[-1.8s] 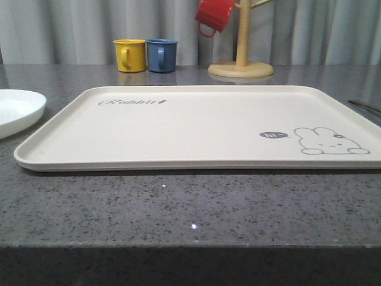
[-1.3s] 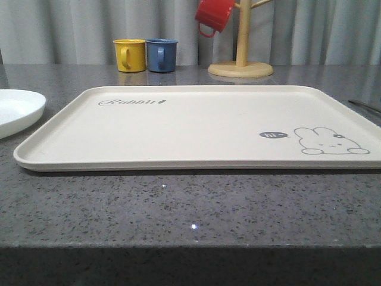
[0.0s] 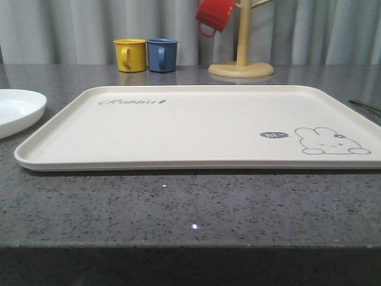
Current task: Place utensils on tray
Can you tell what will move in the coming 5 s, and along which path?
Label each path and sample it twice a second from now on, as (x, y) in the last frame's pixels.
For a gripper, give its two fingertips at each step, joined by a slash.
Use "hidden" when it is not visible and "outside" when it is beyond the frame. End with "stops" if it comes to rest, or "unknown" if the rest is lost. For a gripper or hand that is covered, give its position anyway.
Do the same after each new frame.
white plate: (17, 112) (17, 112) (17, 112) (17, 112) (17, 112) (10, 105) (15, 69) (81, 39) (141, 110) (146, 118) (148, 121)
left gripper: outside outside outside outside (0, 122)/(5, 137) (0, 110)/(0, 121) (18, 59)/(20, 70) (117, 21)/(127, 30) (176, 110)/(190, 121) (181, 124)/(201, 138) (172, 107)/(208, 119)

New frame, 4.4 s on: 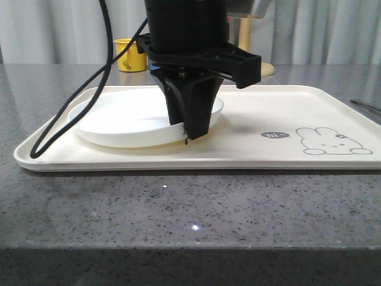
left gripper: (180, 125)/(197, 138) (183, 124)/(220, 138) (113, 19)/(147, 21) outside outside outside outside outside outside outside outside

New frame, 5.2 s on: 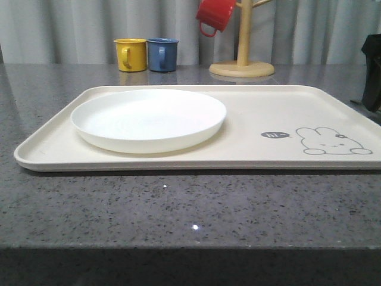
metal fork: (370, 107) (371, 97) (371, 87) (371, 78) (328, 64) (279, 101) (266, 121) (263, 124) stops
right gripper: (370, 110)/(380, 113) outside outside outside (290, 59)/(299, 61) (260, 97)/(268, 99) (252, 115)/(260, 117) (242, 116)/(263, 119) (280, 69)/(310, 71) outside outside

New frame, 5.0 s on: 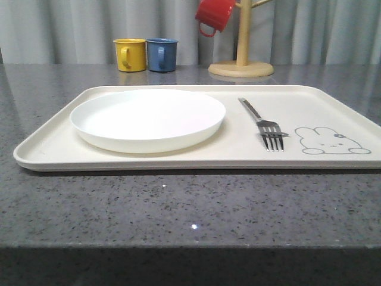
metal chopsticks: hidden hidden hidden hidden hidden (305, 115) (302, 126) stops
right gripper: outside outside outside outside outside (296, 114)/(309, 116) (291, 114)/(307, 116) (279, 71)/(311, 74) outside outside outside

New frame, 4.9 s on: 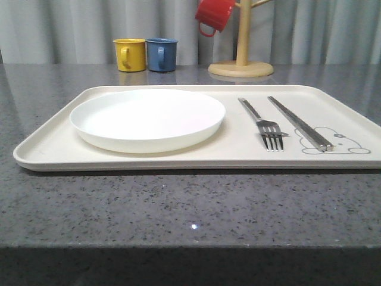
metal spoon: hidden hidden hidden hidden (345, 90) (351, 114) (347, 128) stops
right gripper: outside outside outside outside (317, 78)/(327, 81) (324, 104)/(333, 106) (322, 117)/(330, 119) (306, 57)/(336, 60) outside outside outside

